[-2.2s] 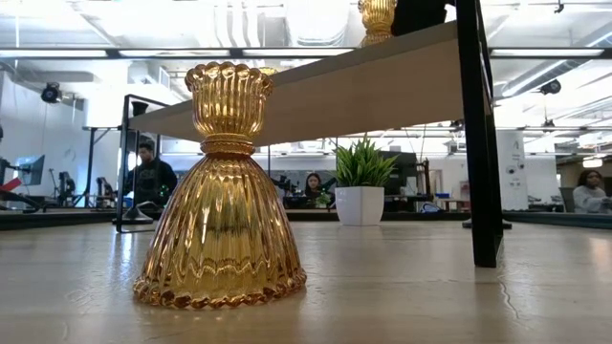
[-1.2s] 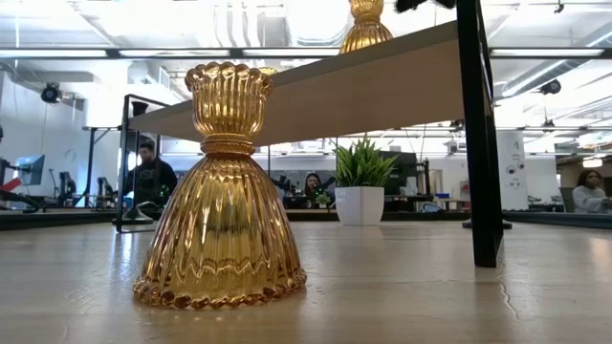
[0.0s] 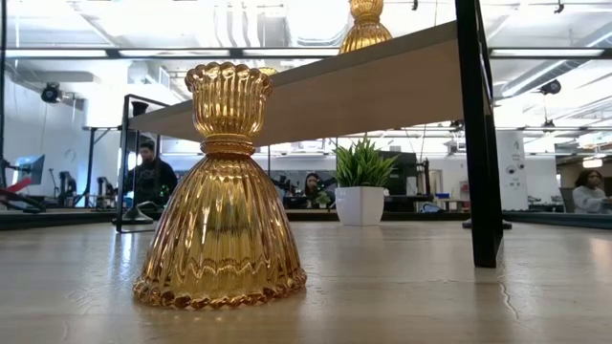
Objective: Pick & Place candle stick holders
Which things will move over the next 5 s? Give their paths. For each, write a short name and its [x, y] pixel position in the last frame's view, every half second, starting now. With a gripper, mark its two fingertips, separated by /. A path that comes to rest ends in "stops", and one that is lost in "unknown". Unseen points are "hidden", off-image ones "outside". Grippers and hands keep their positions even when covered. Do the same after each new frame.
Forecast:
amber ribbed glass candle holder: [222, 186] [222, 186] [222, 186] [222, 186] [222, 186] [220, 187] [222, 187] [237, 179] [260, 171] hidden hidden
left gripper: outside outside outside [100, 0]/[208, 15] [103, 22]/[218, 44] [107, 81]/[222, 89] [162, 110]/[225, 105] [212, 108]/[238, 101] [236, 105]/[258, 99] outside outside

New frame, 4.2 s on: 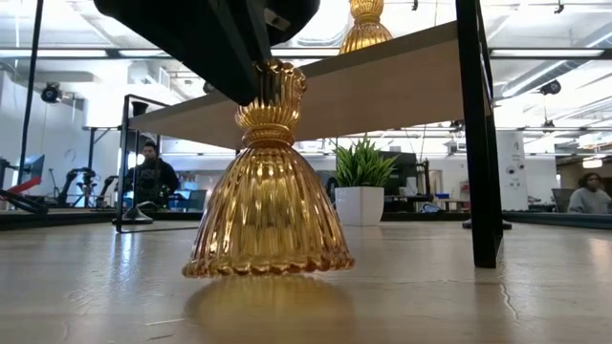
amber ribbed glass candle holder: [269, 169] hidden hidden hidden hidden [281, 45] [293, 60] [300, 71] stops
left gripper: [246, 104]/[267, 98] outside outside outside outside [279, 20]/[285, 16] [291, 36]/[296, 33] [298, 47]/[302, 43] [298, 46]/[304, 43] [295, 42]/[302, 41] outside

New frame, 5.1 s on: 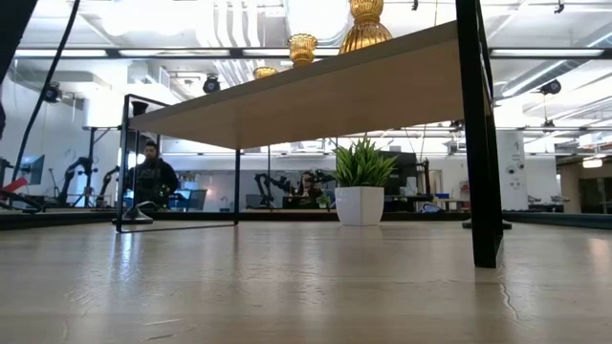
left gripper: outside outside outside outside outside [128, 115]/[113, 110] [136, 118]/[116, 117] [145, 123]/[121, 125] [153, 126]/[126, 131] [152, 122]/[132, 126] [151, 119]/[138, 121]

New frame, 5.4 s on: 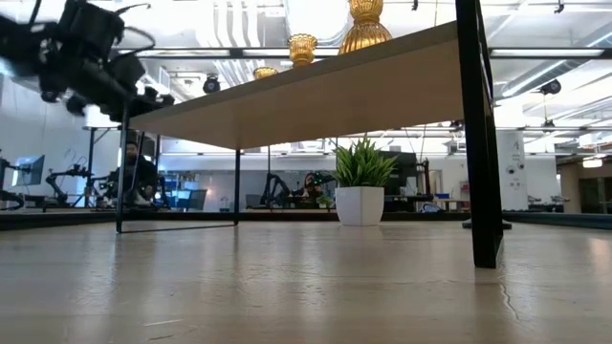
slim black metal candlestick: [141, 147] [151, 51] [194, 0] [227, 12] [246, 31] [251, 47] [250, 54] [248, 58] [247, 62] [244, 63] [241, 61]
left gripper: [150, 116]/[142, 118] [161, 27]/[153, 29] outside [256, 0]/[251, 0] [264, 3]/[259, 5] [269, 15]/[264, 18] [267, 26]/[263, 30] [265, 34]/[261, 38] [263, 43]/[259, 46] [260, 46]/[256, 50] [256, 45]/[252, 49]

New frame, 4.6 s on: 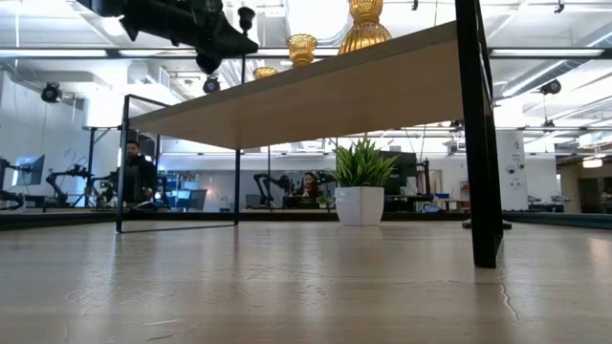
left gripper: [259, 46]/[255, 50] [255, 45]/[251, 49] [254, 51]/[250, 56] [254, 48]/[252, 59] [241, 38]/[241, 55] [206, 29]/[207, 51] [150, 27]/[148, 47] [128, 3]/[122, 23] [128, 10]/[121, 28] stops

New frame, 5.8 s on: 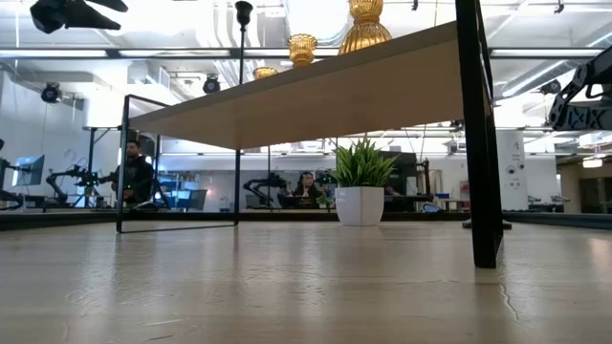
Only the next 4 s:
slim black metal candlestick: hidden hidden hidden hidden hidden hidden hidden [412, 5] [393, 13]

